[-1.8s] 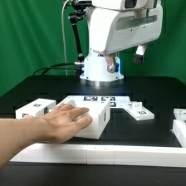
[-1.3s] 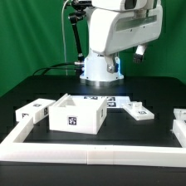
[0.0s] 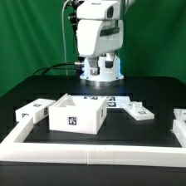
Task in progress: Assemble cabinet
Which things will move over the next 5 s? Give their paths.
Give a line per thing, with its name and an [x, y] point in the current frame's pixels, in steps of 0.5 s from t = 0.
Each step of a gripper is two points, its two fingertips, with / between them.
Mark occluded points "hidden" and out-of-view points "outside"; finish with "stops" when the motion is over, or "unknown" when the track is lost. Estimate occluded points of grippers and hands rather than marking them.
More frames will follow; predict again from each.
white cabinet body: [78, 114] [78, 114] [78, 114] [78, 114] [78, 114] [78, 114] [78, 114] [79, 112] [86, 116] [97, 121] [113, 126]
gripper: [96, 75]/[107, 69] [96, 78]/[106, 71] [96, 90]/[102, 82] [94, 92]/[100, 84] [91, 102]/[97, 92] [91, 109]/[98, 98] [93, 106]/[96, 101] [95, 104]/[95, 103] [95, 104]/[95, 103] [114, 112]/[114, 111] [116, 113]/[116, 112]

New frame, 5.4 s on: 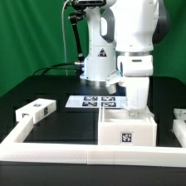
white cabinet body: [127, 128] [148, 133] [156, 133] stops
white cabinet door with handle: [184, 116] [184, 116] [184, 116] [184, 116] [184, 116] [184, 116] [184, 116] [184, 116] [184, 117] [184, 117] [172, 111]
gripper: [134, 117]/[134, 117] [153, 123]/[152, 122] [161, 123]/[160, 122] [162, 127]/[158, 119] [159, 118]/[154, 108] [171, 102]/[169, 94] [184, 112]/[180, 104] outside/[184, 110] outside outside [165, 100]/[165, 99]

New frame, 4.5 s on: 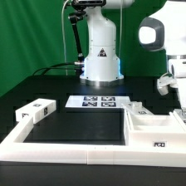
white cabinet door with handle: [184, 117] [172, 111] [160, 105] [158, 104] [159, 105] [159, 105] [160, 107] [161, 111] [163, 114] [164, 117] [166, 121]
gripper: outside [165, 100]/[165, 99] [159, 100]/[159, 99] [155, 102]/[154, 101] [157, 102]/[157, 101] [159, 102]/[158, 101] [160, 104]/[159, 103] [161, 108]/[161, 107] [162, 111]/[162, 110] [163, 113]/[162, 112] [166, 120]/[165, 119]

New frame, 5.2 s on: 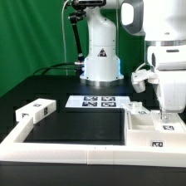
gripper: [166, 120]/[165, 119] [167, 120]/[165, 116] [164, 95]/[157, 87] [162, 95]/[155, 87] [155, 98]/[140, 92] [154, 98]/[140, 92] [146, 100]/[134, 94] [145, 108]/[134, 101] [142, 111]/[133, 104] [139, 108]/[136, 107] [137, 106]/[136, 105]

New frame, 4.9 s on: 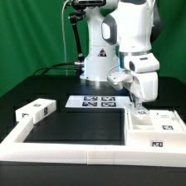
white cabinet door with handle: [137, 111] [133, 107] [128, 103] [126, 101] [128, 101] [130, 101] [132, 103] [134, 104] [135, 105] [133, 106] [132, 107]
gripper: [138, 108]/[137, 107] [128, 99]/[128, 98] [126, 98]/[126, 98] [126, 98]/[126, 97] [128, 97]/[128, 97] [130, 97]/[129, 97] [130, 99]/[130, 98] [136, 101]/[136, 100] [136, 101]/[135, 100] [132, 102]/[132, 101] [131, 102]/[131, 101]

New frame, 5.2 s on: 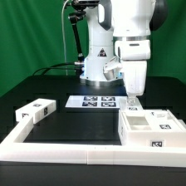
white cabinet door with handle: [132, 107] [133, 110] [134, 112] [134, 113] [136, 120] [137, 122] stops
gripper: [131, 104]/[131, 103] [131, 104]/[131, 103] [133, 110]/[133, 109] [133, 110]/[133, 109] [135, 117]/[135, 116] [137, 119]/[136, 118] [137, 112]/[135, 107] [133, 98]/[135, 91] [138, 101]/[141, 94] [129, 103]/[149, 98] [128, 106]/[155, 100]

